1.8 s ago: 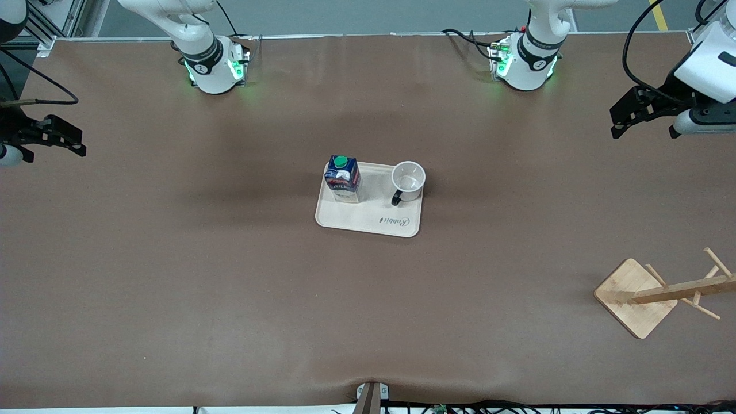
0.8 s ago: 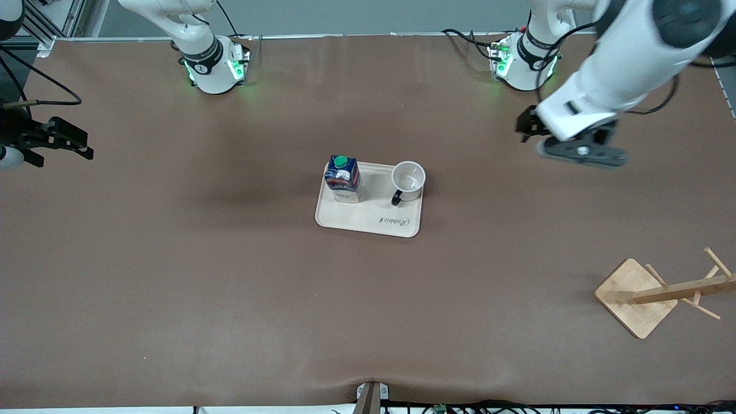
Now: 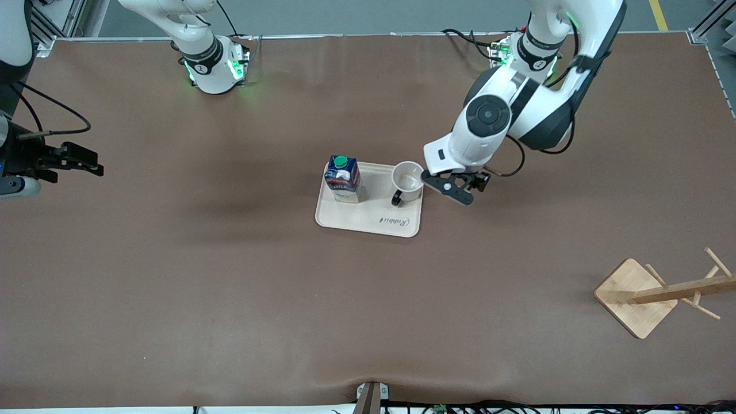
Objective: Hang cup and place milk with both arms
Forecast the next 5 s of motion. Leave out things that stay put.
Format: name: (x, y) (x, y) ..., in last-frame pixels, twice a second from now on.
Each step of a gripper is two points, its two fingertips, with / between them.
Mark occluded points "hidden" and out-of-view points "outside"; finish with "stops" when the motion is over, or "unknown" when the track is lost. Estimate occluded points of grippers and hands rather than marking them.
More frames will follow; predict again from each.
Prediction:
white smiley cup: (408, 182) (408, 182) (406, 180) (405, 179) (405, 179) (404, 179) (424, 188) (450, 198) (538, 214) (601, 223) (642, 220)
robot's left gripper: (438, 170)/(468, 186) (425, 185)/(448, 202) (421, 187)/(443, 205) (407, 180)/(428, 197) (402, 176)/(419, 190) (408, 184)/(410, 186) (415, 190)/(417, 191) (471, 198)/(474, 199) (560, 220)/(562, 221) (635, 230)/(638, 231) (676, 230)/(679, 232)
robot's right gripper: (58, 178)/(100, 172) (66, 182)/(105, 177) (117, 180)/(155, 179) (170, 168)/(206, 173) (178, 164)/(214, 172) (187, 162)/(224, 171) (200, 162)/(236, 170) (254, 172)/(289, 177) (306, 173)/(339, 180) (315, 171)/(348, 178) (326, 173)/(355, 179)

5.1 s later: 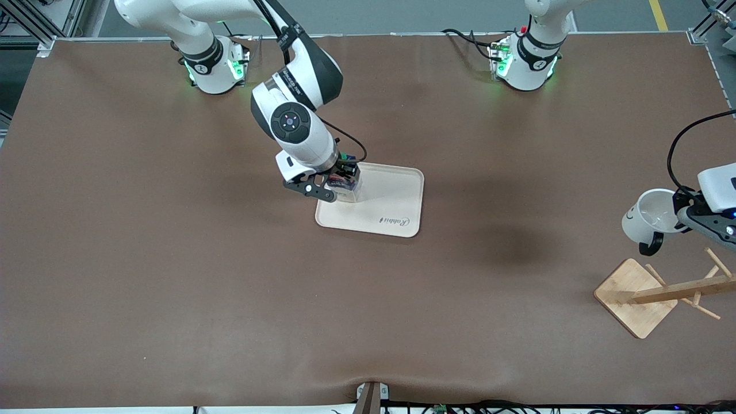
blue milk carton: (343, 178) (322, 167) (258, 171) (198, 181) (168, 187) (155, 184) (151, 183) stops
white smiley cup: (650, 219) (673, 208) (687, 208) (702, 217) (707, 225) (710, 230) (710, 235) (691, 268) (687, 272) (690, 262) (689, 263)
robot's left gripper: (679, 226)/(683, 228) (701, 219)/(704, 221) (718, 218)/(721, 220) (735, 228)/outside outside outside outside (721, 240)/outside (682, 224)/(728, 246) (638, 205)/(684, 217) (604, 196)/(650, 199)
robot's right gripper: (325, 170)/(350, 178) (303, 157)/(323, 171) (234, 163)/(251, 180) (165, 180)/(185, 192) (133, 184)/(152, 189) (123, 182)/(143, 185) (119, 181)/(138, 185) (119, 177)/(144, 182) (111, 177)/(141, 181) (87, 162)/(119, 164) (33, 198)/(77, 195)

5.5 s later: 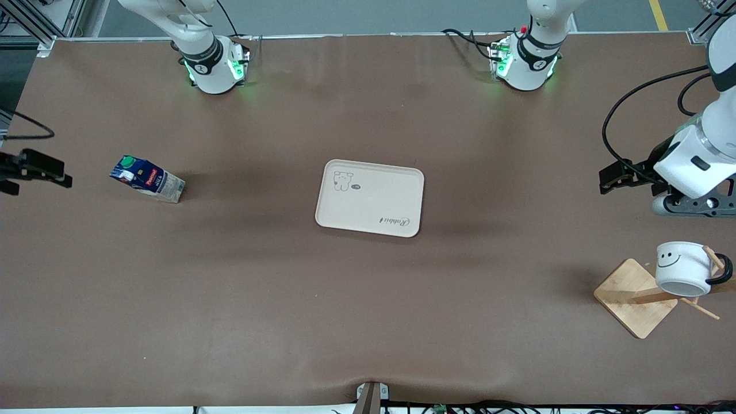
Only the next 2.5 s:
robot's left gripper: (603, 190)/(651, 191) (603, 186)/(651, 187) (617, 187)/(666, 187) (633, 187)/(682, 185) (628, 162)/(683, 158) (611, 140)/(664, 138)
robot's right gripper: (20, 189)/(69, 182) (44, 150)/(89, 143) (14, 134)/(65, 128) (7, 134)/(59, 128) stops

